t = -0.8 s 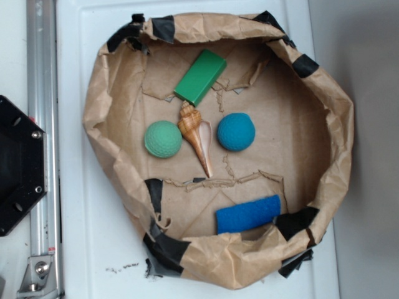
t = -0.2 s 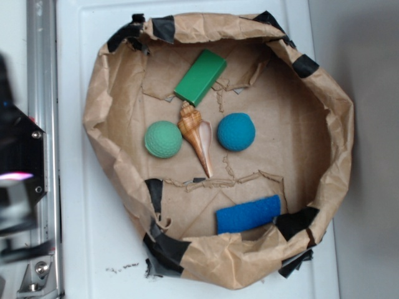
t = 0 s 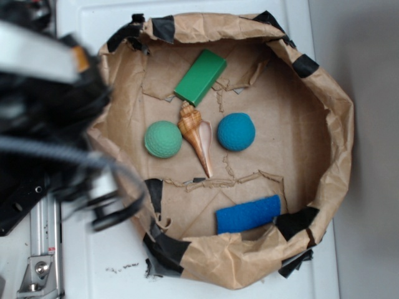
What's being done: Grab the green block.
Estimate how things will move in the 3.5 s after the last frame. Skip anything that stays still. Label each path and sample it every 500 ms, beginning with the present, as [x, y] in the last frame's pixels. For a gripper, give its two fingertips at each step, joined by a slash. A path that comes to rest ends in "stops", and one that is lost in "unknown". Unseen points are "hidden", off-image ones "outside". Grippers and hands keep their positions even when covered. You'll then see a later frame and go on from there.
blue dimpled ball: [236, 131] [236, 131] [236, 131] [236, 131] [235, 129] [233, 125] [235, 121] [241, 118]
black robot gripper: [78, 184]/[75, 93] [167, 132]/[149, 65] [209, 118]/[182, 55] [224, 116]/[195, 53] [221, 110]/[194, 49] [216, 104]/[190, 44] [219, 100]/[194, 41] [234, 101]/[207, 43]

